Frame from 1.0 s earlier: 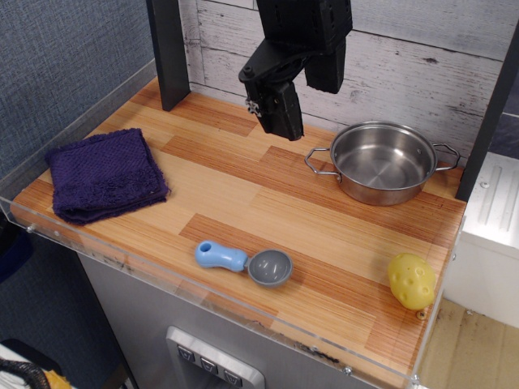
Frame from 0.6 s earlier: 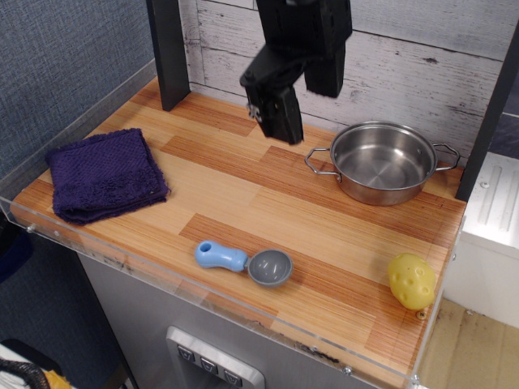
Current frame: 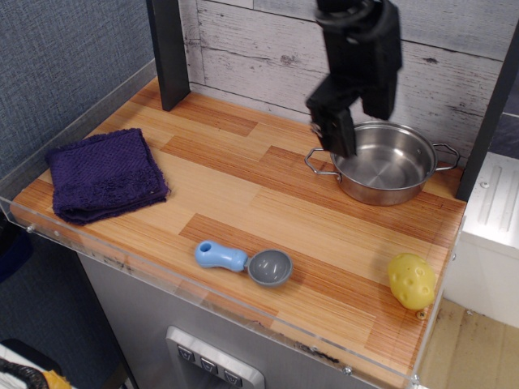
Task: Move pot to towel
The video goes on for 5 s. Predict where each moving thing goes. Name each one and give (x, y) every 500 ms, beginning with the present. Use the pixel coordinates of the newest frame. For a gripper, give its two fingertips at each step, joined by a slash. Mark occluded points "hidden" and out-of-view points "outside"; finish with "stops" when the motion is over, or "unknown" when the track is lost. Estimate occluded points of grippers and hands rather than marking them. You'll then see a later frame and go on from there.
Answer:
silver pot: (383, 163) (383, 163) (385, 164) (387, 164) (385, 164) (386, 169) (360, 173) (269, 146) (173, 123) (120, 120) (68, 118)
black robot gripper: (345, 155)/(379, 118) (354, 187)/(390, 155) (363, 199)/(391, 171) (371, 210)/(393, 186) (362, 206)/(374, 188) (357, 202)/(367, 187) (323, 199)/(333, 184) (227, 178)/(237, 163) (132, 157)/(142, 143) (85, 153)/(94, 139) (37, 149)/(47, 135)

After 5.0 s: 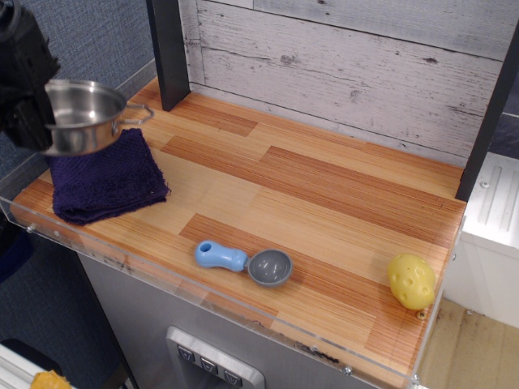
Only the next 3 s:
silver pot: (68, 118) (84, 126) (100, 134) (113, 141) stops
purple towel: (106, 175) (113, 170) (120, 165) (125, 161) stops
black robot gripper: (37, 149)/(47, 135) (57, 162)/(66, 148) (76, 175)/(85, 161) (89, 188)/(101, 169) (76, 192)/(102, 155) (73, 169)/(107, 131) (84, 142)/(117, 103)

